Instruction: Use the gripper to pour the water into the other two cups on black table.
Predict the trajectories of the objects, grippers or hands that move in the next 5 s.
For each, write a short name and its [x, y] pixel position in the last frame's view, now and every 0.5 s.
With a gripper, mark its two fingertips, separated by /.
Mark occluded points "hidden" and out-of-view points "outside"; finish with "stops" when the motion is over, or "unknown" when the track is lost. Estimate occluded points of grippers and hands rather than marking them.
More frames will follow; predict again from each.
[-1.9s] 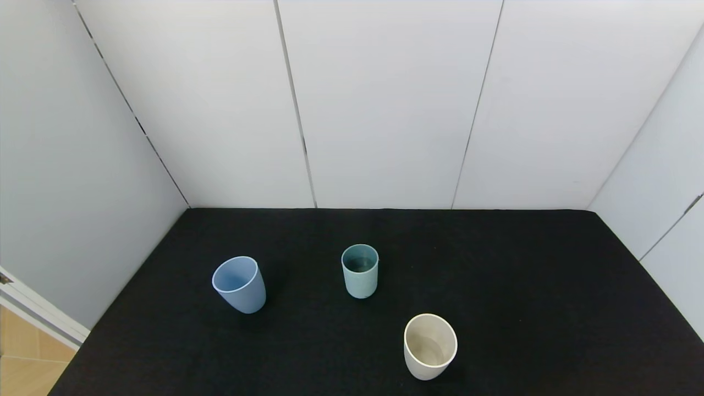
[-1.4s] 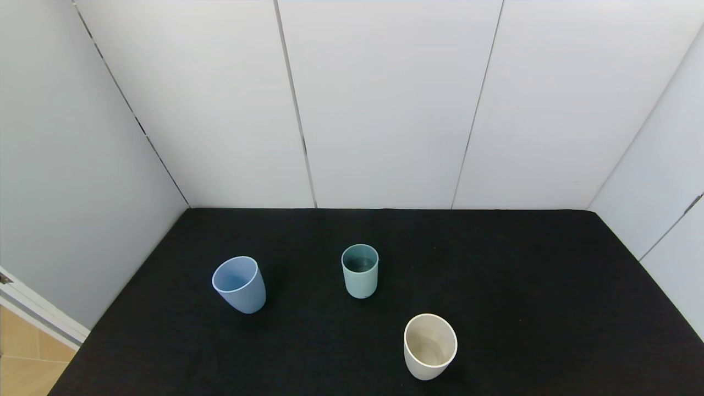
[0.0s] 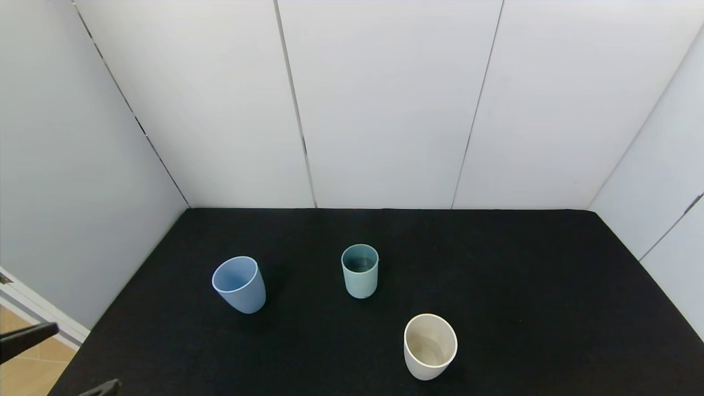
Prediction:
robot's left gripper: [62, 323]/[122, 370] [198, 273]/[251, 306] [258, 267]/[307, 294] [269, 268]/[318, 289] [290, 272]/[336, 294] [316, 281]/[359, 302] [328, 283]/[368, 302] [335, 277]/[375, 294] [345, 267]/[385, 284] [349, 266]/[382, 279] [351, 266]/[377, 277]

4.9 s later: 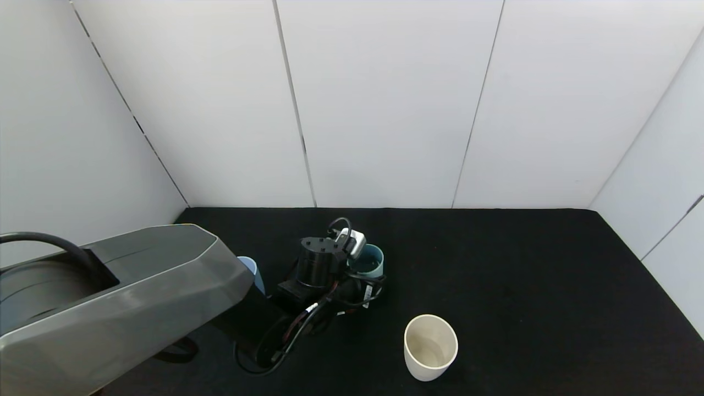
teal cup: [365, 271] [358, 264] [345, 254] [298, 231] [226, 207] [145, 215] [141, 226] [156, 238] [172, 250] [190, 243] [189, 244]
robot's left gripper: [351, 267]/[377, 277] [347, 265]/[373, 275] [330, 249]/[357, 260] [276, 221]/[306, 232] [196, 200]/[230, 212] [118, 210]/[156, 227] [126, 240]/[160, 262] [147, 250]/[174, 278] [160, 245]/[182, 275] [172, 235]/[192, 265] [168, 237]/[185, 267]

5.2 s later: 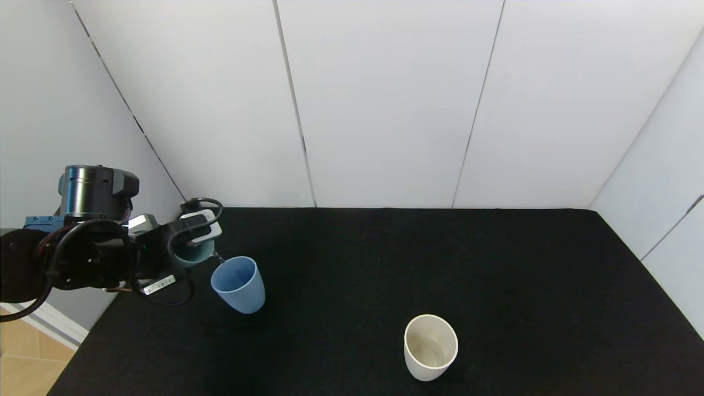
teal cup: [188, 244] [186, 245] [185, 248] [211, 246] [269, 239] [334, 237] [375, 260] [381, 278] [383, 291] [384, 301] [381, 304]
robot's left gripper: [166, 236]/[182, 267] [164, 235]/[178, 267] [164, 239]/[179, 272] [168, 236]/[189, 266] [231, 227]/[252, 261] [324, 232]/[349, 265] [348, 250]/[368, 284] [363, 267]/[379, 305] [368, 276]/[381, 316] [368, 282]/[378, 323] [369, 283]/[377, 324]

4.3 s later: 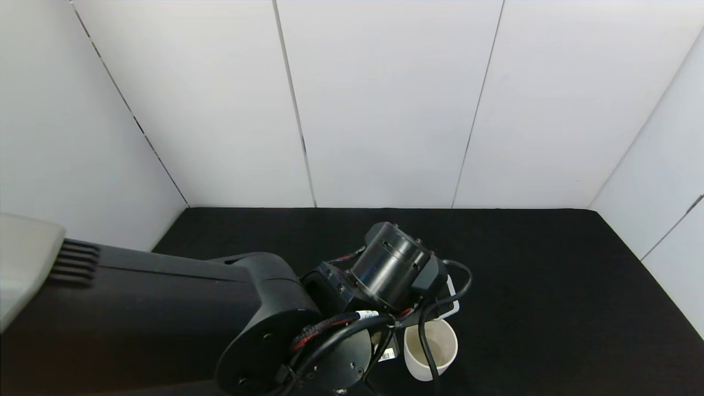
teal cup: [385, 300] [382, 303] [378, 306] [375, 309] [373, 310] [371, 310] [369, 309] [368, 307] [368, 305] [368, 300] [346, 283]
robot's left gripper: [367, 279]/[378, 319] [370, 284]/[379, 325] [370, 284]/[376, 326] [377, 288]/[381, 330] [377, 289]/[379, 331] [376, 290]/[376, 331] [373, 286]/[371, 327] [371, 285]/[370, 325] [373, 283]/[375, 324] [368, 278]/[377, 319] [325, 263]/[345, 301]

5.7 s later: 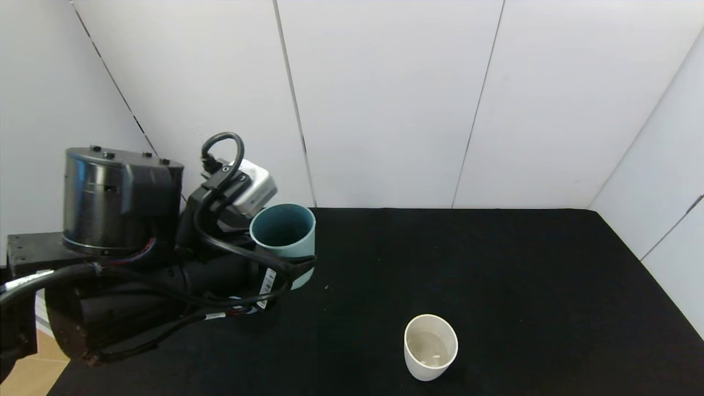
teal cup: [284, 246] [294, 257] [303, 268] [312, 279] [312, 283] stops
robot's left gripper: [261, 236]/[297, 255] [267, 234]/[299, 246] [294, 256]/[322, 266] [300, 276]/[327, 286] [300, 282]/[328, 292] [296, 279]/[332, 293] [291, 276]/[331, 290] [275, 257]/[319, 272] [233, 256]/[286, 273] [147, 288]/[211, 308] [43, 359]/[121, 379]

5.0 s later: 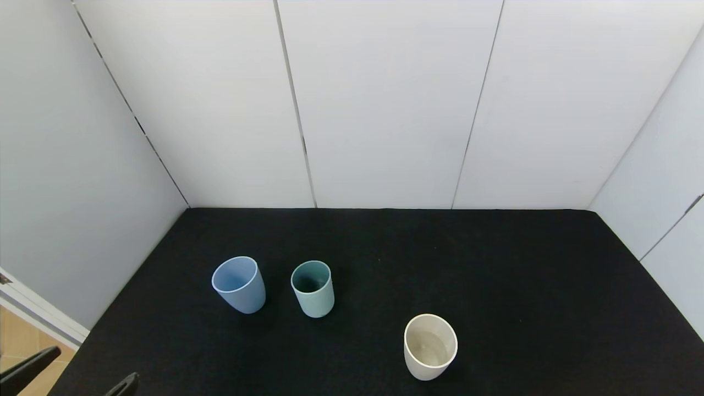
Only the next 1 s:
robot's left gripper: [43, 359]/[121, 379] outside outside

